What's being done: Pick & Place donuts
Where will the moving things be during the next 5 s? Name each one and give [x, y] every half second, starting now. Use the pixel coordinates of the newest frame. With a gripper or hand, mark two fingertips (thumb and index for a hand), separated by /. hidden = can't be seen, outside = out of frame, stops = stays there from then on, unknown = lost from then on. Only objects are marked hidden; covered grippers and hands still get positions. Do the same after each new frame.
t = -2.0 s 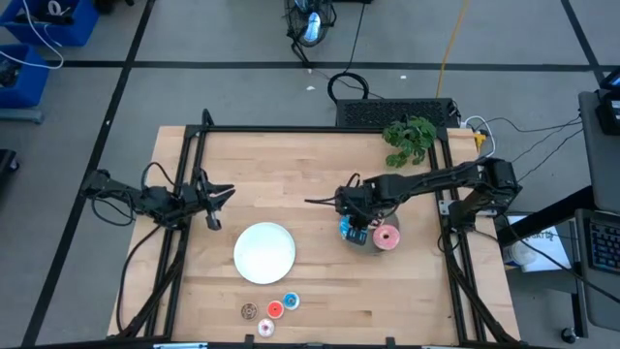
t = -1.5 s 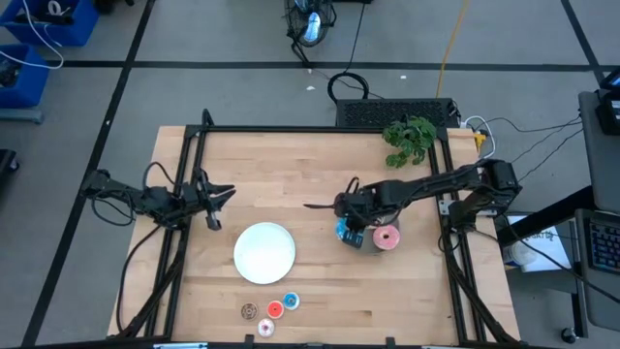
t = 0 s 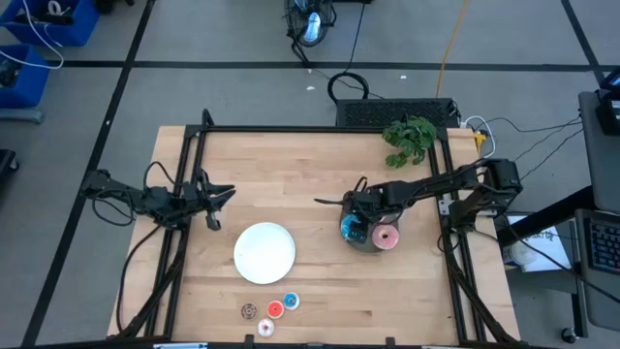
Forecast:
robot's left gripper: [235, 186]/[237, 190] [235, 186]/[237, 190] [235, 186]/[237, 190] [235, 186]/[237, 190] [236, 187]/[237, 191] [240, 197]/[240, 201] [256, 228]/[256, 233] [257, 257]/[258, 262] [255, 279]/[255, 284] [258, 287]/[258, 292] [258, 287]/[258, 291]
robot's right gripper: [348, 226]/[354, 214] [350, 223]/[355, 210] [363, 212]/[363, 210] [391, 200]/[391, 199] stops

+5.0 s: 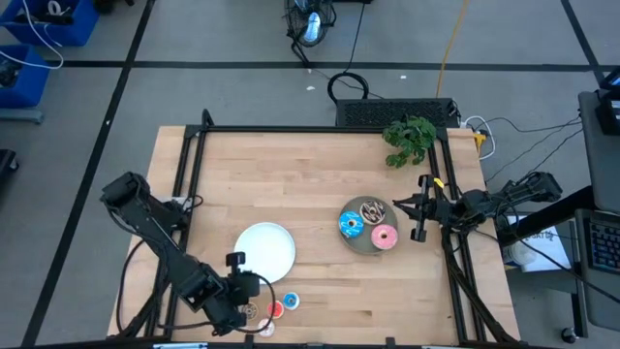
robot's left gripper: [258, 287]/[258, 291] [251, 299]/[251, 304] [255, 299]/[255, 306] [253, 299]/[252, 321] [249, 300]/[250, 322] [251, 300]/[251, 321] [248, 301]/[249, 321] [250, 305]/[250, 323] [251, 306]/[252, 321] [251, 263]/[253, 279] [255, 225]/[258, 239]

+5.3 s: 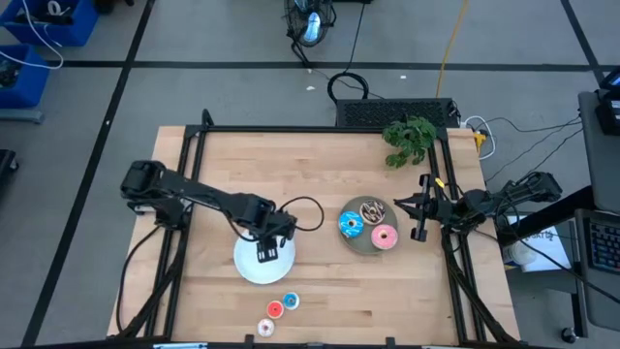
robot's left gripper: [268, 230]/[270, 243] [263, 232]/[265, 245] [267, 231]/[267, 252] [277, 234]/[276, 256] [283, 273]/[282, 292] [271, 289]/[273, 303] [271, 291]/[273, 305] [269, 296]/[271, 310] [276, 293]/[279, 307] [297, 305]/[297, 320] [295, 298]/[295, 316]

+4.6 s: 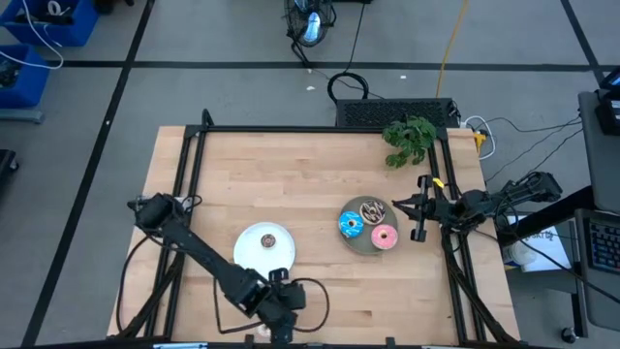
robot's left gripper: [297, 304]/[298, 318] [292, 299]/[291, 318] [296, 294]/[294, 319] [298, 291]/[295, 314] [297, 290]/[293, 313] [296, 292]/[292, 313] [297, 294]/[295, 307] [288, 265]/[286, 279] [256, 244]/[257, 259] [249, 244]/[252, 256] [254, 242]/[257, 254]

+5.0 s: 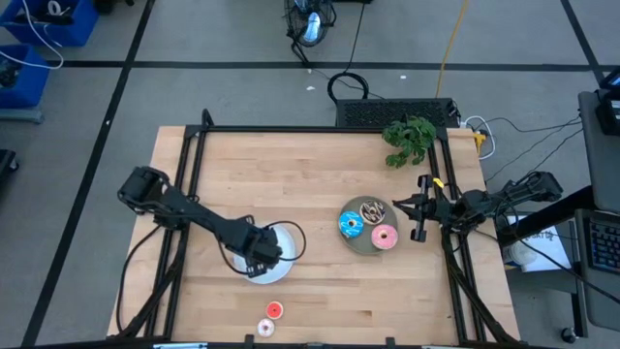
robot's left gripper: [254, 242]/[257, 254] [257, 243]/[260, 258] [254, 238]/[258, 261] [270, 243]/[271, 262] [282, 266]/[282, 271] [280, 299]/[279, 308] [271, 310]/[275, 336] [265, 317]/[268, 345] stops

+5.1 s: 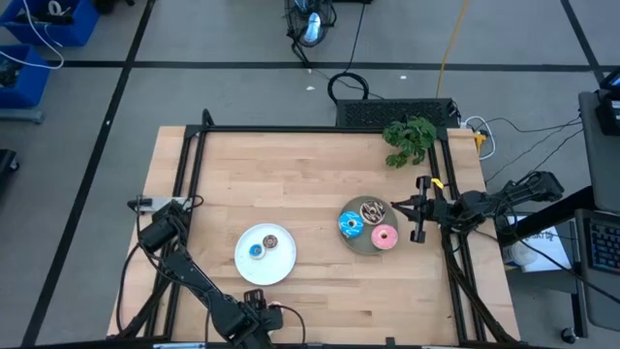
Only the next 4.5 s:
passerby's hand: outside outside outside outside outside outside [525, 43]/[529, 50] [456, 13]/[461, 18] [446, 20]/[449, 24] outside
robot's left gripper: [266, 317]/[268, 339] [265, 320]/[266, 333] [271, 283]/[271, 294] [279, 240]/[280, 248] [276, 244]/[276, 252] [281, 242]/[282, 250] [283, 248]/[285, 255] [279, 253]/[280, 260] [281, 248]/[283, 265] [284, 247]/[286, 265]

